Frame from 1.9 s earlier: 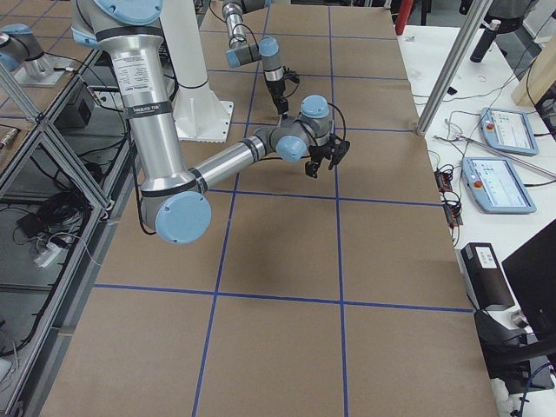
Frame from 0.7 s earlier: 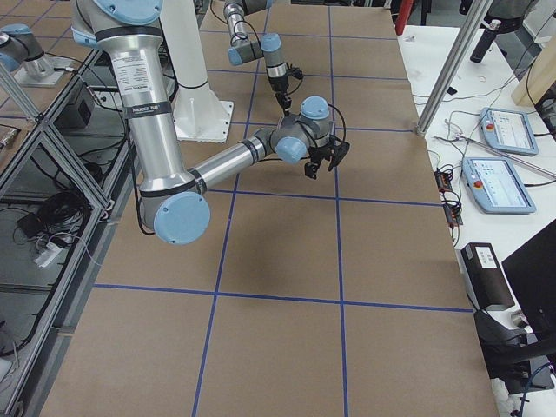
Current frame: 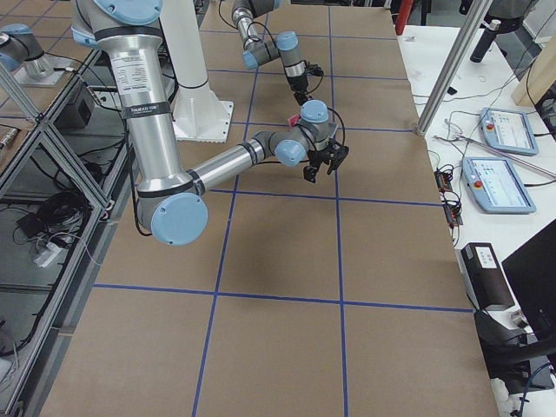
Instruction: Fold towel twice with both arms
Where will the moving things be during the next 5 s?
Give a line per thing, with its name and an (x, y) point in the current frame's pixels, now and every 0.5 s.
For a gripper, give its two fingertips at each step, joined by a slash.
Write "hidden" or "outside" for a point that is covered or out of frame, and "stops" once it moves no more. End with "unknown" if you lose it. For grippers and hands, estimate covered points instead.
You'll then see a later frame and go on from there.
grey and pink towel: (309, 128) (317, 128) (321, 128) (324, 128) (326, 128) stops
robot's left gripper: (309, 114)/(309, 114) (327, 114)/(327, 114) (336, 114)/(337, 114) (339, 117)/(340, 117) (343, 117)/(344, 117) (346, 109)/(356, 112) (344, 100)/(356, 103) (330, 83)/(340, 85) (324, 78)/(334, 80) (322, 78)/(332, 80) (317, 73)/(326, 75)
robot's right gripper: (326, 164)/(313, 181) (326, 165)/(313, 182) (326, 165)/(314, 182) (326, 166)/(313, 182) (326, 165)/(313, 182) (326, 164)/(314, 180) (323, 152)/(311, 169) (318, 135)/(307, 151) (318, 126)/(307, 141) (324, 122)/(313, 137) (328, 125)/(318, 141)

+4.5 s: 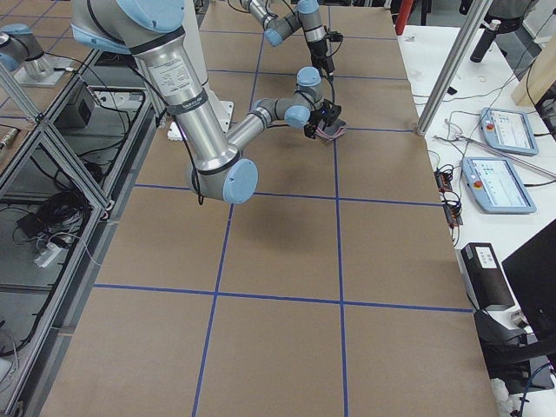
robot's left gripper: (322, 77)/(331, 79) (317, 73)/(325, 75) (315, 72)/(324, 74) (315, 73)/(323, 74) (314, 73)/(323, 75) (314, 74)/(323, 76) (312, 82)/(321, 85) (314, 88)/(323, 92) (324, 103)/(333, 107) (328, 115)/(337, 118) (329, 119)/(338, 123)
robot's right gripper: (325, 122)/(314, 137) (329, 125)/(318, 141) (330, 124)/(319, 139) (329, 124)/(318, 139) (330, 124)/(318, 139) (330, 123)/(318, 138) (331, 126)/(319, 140) (334, 129)/(322, 143) (346, 140)/(334, 155) (348, 143)/(336, 159) (348, 145)/(336, 160)

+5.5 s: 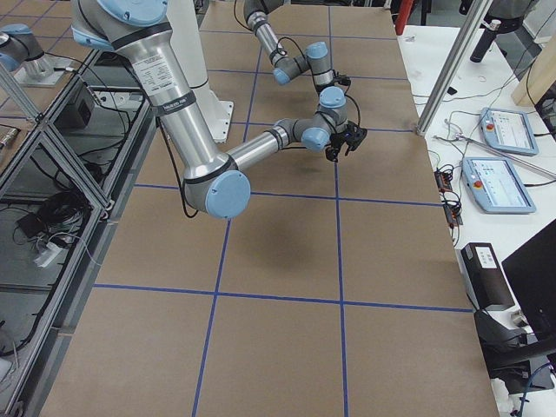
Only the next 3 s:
robot's left gripper: (330, 117)/(339, 121) (333, 95)/(341, 97) (322, 49)/(325, 54) (314, 17)/(311, 26) (304, 5)/(301, 12) outside/(297, 4) outside/(294, 2)
robot's right gripper: (348, 145)/(336, 160) (354, 149)/(341, 166) (358, 169)/(348, 189) (350, 208)/(349, 232) (334, 241)/(339, 269) (322, 241)/(328, 270) (319, 235)/(323, 264)

